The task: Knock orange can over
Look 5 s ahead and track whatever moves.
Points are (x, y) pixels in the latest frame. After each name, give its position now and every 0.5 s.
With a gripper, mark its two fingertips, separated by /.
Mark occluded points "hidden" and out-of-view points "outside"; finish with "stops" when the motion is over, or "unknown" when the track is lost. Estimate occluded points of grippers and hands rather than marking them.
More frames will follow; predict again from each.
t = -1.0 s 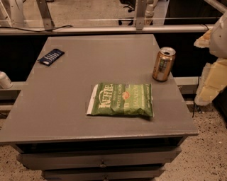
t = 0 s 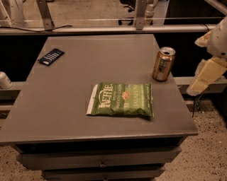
orange can: (164, 64) (164, 64) (164, 64) (161, 64) (159, 64) (151, 65) (131, 71) (120, 70) (117, 70) (116, 70) (114, 69)
robot gripper: (190, 92)/(196, 42) (181, 88)/(194, 45) (172, 84)/(192, 48) (161, 83)/(180, 50) (149, 81)/(169, 52) (135, 80)/(157, 53) (118, 78)/(140, 51) (108, 83)/(129, 54) (103, 87)/(124, 56) (103, 84)/(123, 54) (103, 78)/(123, 48)

